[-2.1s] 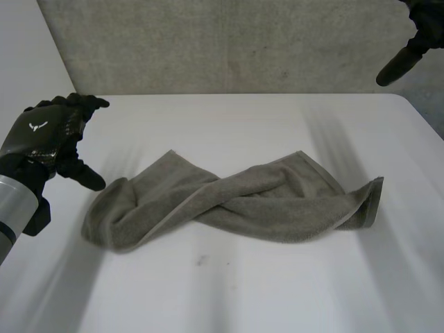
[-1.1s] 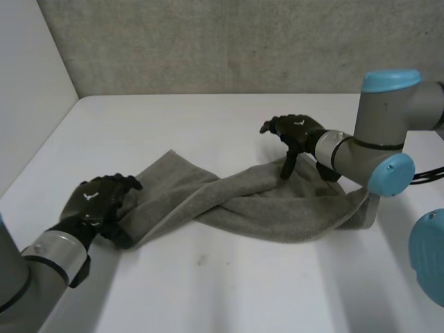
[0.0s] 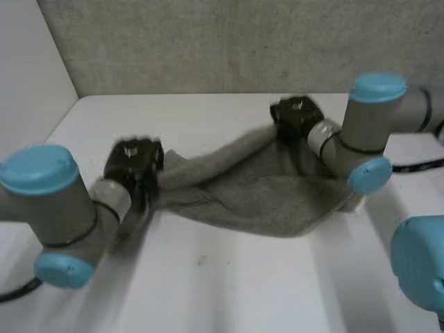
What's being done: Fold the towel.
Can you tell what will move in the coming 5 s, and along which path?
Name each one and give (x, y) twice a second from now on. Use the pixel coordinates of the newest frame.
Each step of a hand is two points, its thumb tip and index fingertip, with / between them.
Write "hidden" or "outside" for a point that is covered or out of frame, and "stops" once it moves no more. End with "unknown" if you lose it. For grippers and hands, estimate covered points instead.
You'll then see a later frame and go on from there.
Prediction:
gray towel: (239, 189) (235, 98) (237, 177) (229, 94) (223, 195) (222, 196) (221, 196) (221, 196) (222, 194) (226, 193) (232, 199)
left hand: (151, 196)/(159, 175) (112, 73)/(122, 52) (137, 111)/(148, 96) (137, 116)/(148, 95) (142, 230)/(164, 203) (126, 234)/(147, 203) (110, 238)/(129, 202) (110, 255)/(133, 209) (118, 260)/(138, 215) (114, 240)/(126, 207) (99, 221)/(113, 192)
right hand: (285, 141)/(275, 125) (356, 60)/(346, 40) (328, 113)/(309, 94) (331, 119)/(312, 97) (321, 236)/(300, 211) (323, 230)/(305, 205) (325, 225)/(311, 198) (326, 225)/(312, 198) (326, 225)/(312, 198) (333, 223)/(318, 190) (360, 216)/(341, 160)

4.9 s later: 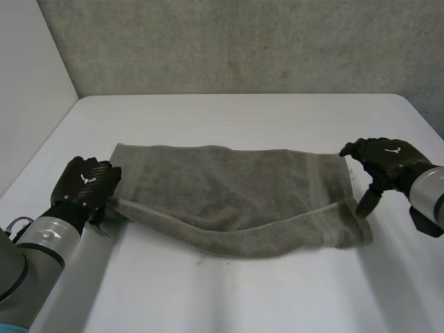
gray towel: (232, 199) (232, 199) (233, 200) (234, 202) (234, 203) (231, 60) (232, 84) (233, 150) (234, 192) (232, 151) (229, 143)
left hand: (99, 221)/(113, 192) (99, 222)/(113, 193) (101, 206)/(115, 181) (103, 189)/(118, 170) (105, 173)/(120, 158) outside outside outside (77, 204)/(101, 179) (105, 136)/(120, 122) (98, 157)/(113, 142)
right hand: (360, 214)/(341, 154) (360, 223)/(337, 185) (369, 204)/(347, 175) (377, 185)/(357, 165) (386, 166)/(366, 155) outside outside outside (403, 183)/(383, 162) (376, 123)/(361, 104) (372, 160)/(357, 141)

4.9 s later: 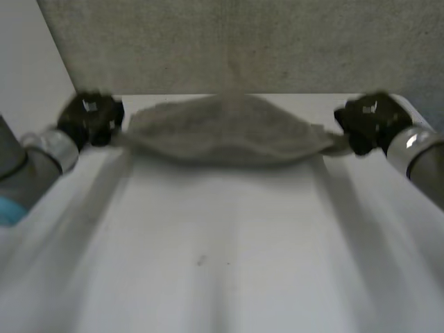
gray towel: (228, 132) (234, 187) (234, 189) (232, 187) (234, 186) (238, 185) (264, 190) (252, 195) (225, 198) (213, 200) (201, 202)
left hand: (104, 142)/(117, 130) (71, 217)/(96, 189) (123, 166)/(137, 149) (133, 160)/(156, 121) (134, 165)/(157, 112) (129, 176)/(146, 115) (126, 182)/(140, 117) (123, 184)/(136, 118) (124, 181)/(136, 115) (128, 175)/(139, 107) (132, 170)/(142, 99)
right hand: (359, 151)/(345, 133) (423, 199)/(405, 174) (365, 165)/(352, 147) (361, 155)/(347, 119) (367, 167)/(353, 130) (379, 195)/(365, 169) (375, 167)/(364, 146) (258, 191)/(239, 167) (189, 219)/(163, 190) (197, 211)/(169, 176) (205, 203)/(176, 162)

